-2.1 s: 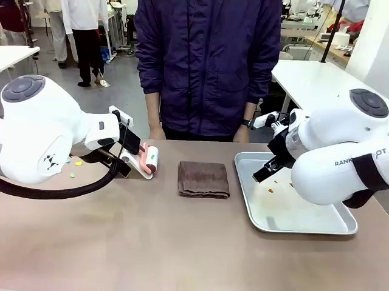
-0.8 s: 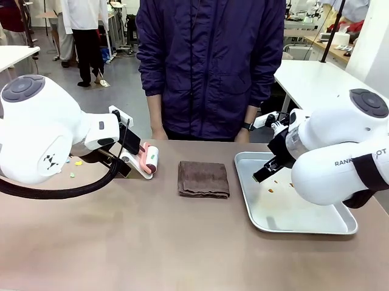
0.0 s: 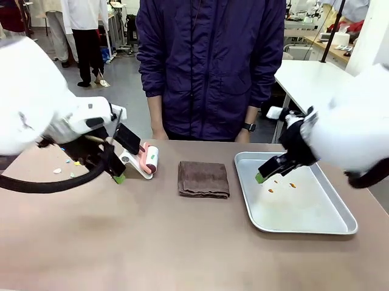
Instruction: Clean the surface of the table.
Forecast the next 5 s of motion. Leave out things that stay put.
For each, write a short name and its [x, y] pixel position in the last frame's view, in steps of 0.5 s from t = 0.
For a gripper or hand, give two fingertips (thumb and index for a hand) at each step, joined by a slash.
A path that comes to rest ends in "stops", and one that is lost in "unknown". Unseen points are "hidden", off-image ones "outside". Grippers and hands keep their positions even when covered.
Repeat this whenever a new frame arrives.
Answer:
robot's left gripper: [122, 181]/[98, 171] [57, 134]/[46, 139] outside outside outside outside [41, 118]/[34, 135] [106, 123]/[91, 135] stops
robot's right gripper: [281, 174]/[258, 179] [313, 169]/[299, 151] [380, 174]/[380, 145] outside outside outside/[385, 156] [339, 167]/[324, 145] [269, 152]/[248, 142] [238, 162]/[214, 160] [238, 170]/[213, 169] [238, 171]/[213, 170]

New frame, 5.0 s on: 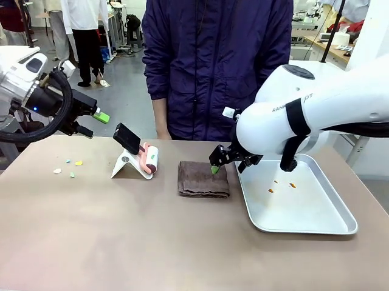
pink lint roller with black handle: [139, 150] [139, 150] [139, 150] [139, 150] [139, 150] [139, 150] [142, 149] [144, 146] [143, 140] [131, 123] [90, 118]
brown cloth: [203, 179] [203, 179] [203, 179] [203, 179] [203, 179] [203, 179] [204, 179] [205, 179] [204, 178] [199, 173] [202, 173]
hand on the left: [171, 152]/[166, 160] [171, 152]/[165, 160] [170, 151]/[164, 159] [166, 149]/[161, 157] [165, 149]/[159, 157] [164, 149]/[159, 157] [164, 150]/[159, 158] [166, 150]/[161, 158] stops
robot's left gripper: [108, 122]/[94, 135] [114, 122]/[96, 138] [123, 120]/[106, 136] [133, 125]/[115, 140] [134, 126]/[117, 140] [133, 135]/[131, 137] [137, 133]/[131, 138] [136, 132]/[132, 136] [136, 129]/[133, 131] [119, 108]/[116, 113] [70, 107]/[70, 113]
robot's right gripper: [238, 171]/[213, 170] [233, 173]/[207, 172] [230, 179]/[205, 178] [231, 178]/[206, 175] [230, 181]/[205, 178] [217, 182]/[215, 182] [218, 180]/[210, 179] [214, 180]/[212, 179] [214, 178]/[212, 178] [195, 161]/[194, 160] [195, 152]/[195, 150]

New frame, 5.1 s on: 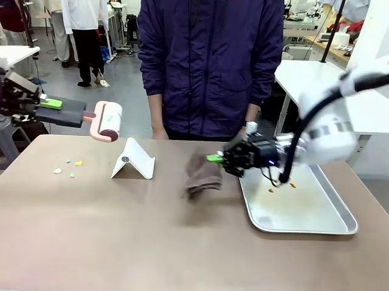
pink lint roller with black handle: [82, 117] [52, 129] [23, 144] [9, 147] [0, 148] [0, 148] [0, 148] [0, 148] [0, 148] [0, 141] [1, 141]
brown cloth: [203, 173] [260, 166] [316, 154] [337, 161] [350, 165] stops
hand on the left: [168, 149]/[162, 157] [168, 149]/[163, 157] [168, 149]/[163, 157] [168, 149]/[163, 157] [168, 149]/[163, 157] [168, 148]/[162, 156] [156, 141]/[146, 148] [130, 124]/[107, 128] [119, 118]/[92, 122] [119, 119]/[92, 124] [120, 120]/[93, 125]
robot's left gripper: [62, 106]/[63, 113] [42, 115]/[43, 122] outside outside outside outside outside outside outside outside outside
robot's right gripper: [206, 159]/[206, 157] [273, 154]/[274, 151] [327, 144]/[329, 142] [362, 153]/[364, 151] [364, 157]/[366, 155] stops

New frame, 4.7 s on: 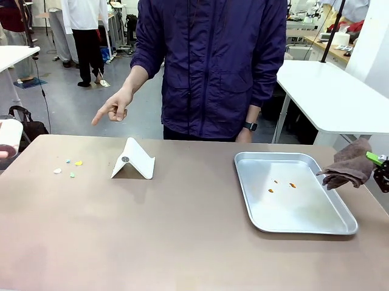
pink lint roller with black handle: [0, 137] [1, 143] [15, 156] [22, 160] [31, 162] [44, 159] [60, 155] [69, 152] [38, 141] [6, 130] [0, 130]
hand on the left: [119, 119]/[92, 124] [120, 120]/[94, 125] [121, 121]/[95, 126] [123, 121]/[103, 127] [129, 127]/[115, 132] [150, 150]/[145, 158] [146, 159]/[141, 166] [146, 156]/[142, 164] [158, 153]/[153, 161] [170, 150]/[165, 158] [174, 149]/[168, 157]
hand on the right: [235, 153]/[239, 162] [235, 153]/[239, 161] [235, 153]/[239, 161] [232, 152]/[236, 161] [228, 152]/[232, 160] [222, 150]/[227, 159] [227, 158]/[232, 165] [230, 153]/[235, 161] [235, 154]/[239, 162] [239, 156]/[244, 163] [241, 155]/[245, 163]
robot's left gripper: outside outside outside outside [8, 154]/[5, 159] [26, 151]/[23, 156] [44, 147]/[41, 152] [56, 143]/[53, 147] [17, 107]/[17, 114] outside outside

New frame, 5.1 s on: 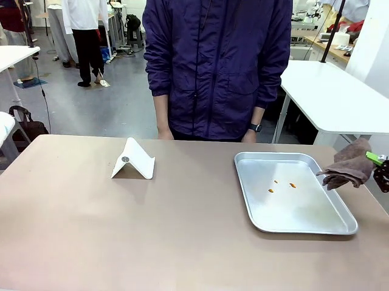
brown cloth: [349, 165] [349, 165] [349, 165] [339, 170] [311, 172] [311, 175] [311, 178] [308, 182] [297, 183] [278, 185] [279, 184]
robot's right gripper: [363, 157]/[365, 155] [363, 157]/[365, 155] [363, 157]/[365, 155] [358, 159]/[360, 157] [318, 163]/[318, 162] [310, 167]/[310, 166] [322, 172]/[321, 171] [307, 180]/[306, 179] [297, 182]/[295, 181] [277, 183]/[275, 183] [263, 185]/[262, 185]

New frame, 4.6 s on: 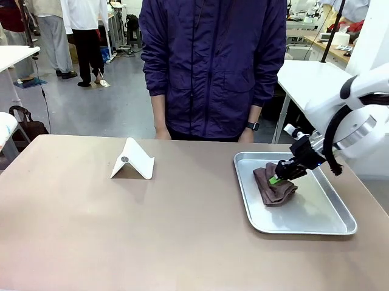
brown cloth: [274, 185] [280, 184] [287, 183] [292, 182] [291, 182] [279, 187] [269, 189] [261, 189] [264, 178] [290, 149] [304, 149]
robot's right gripper: [272, 184]/[271, 183] [263, 185]/[261, 185] [269, 184]/[268, 184] [302, 182]/[301, 181] [299, 179]/[298, 178] [278, 186]/[277, 185] [263, 189]/[262, 189] [256, 191]/[255, 191] [263, 180]/[262, 180] [299, 134]/[300, 133] [316, 131]/[318, 129]

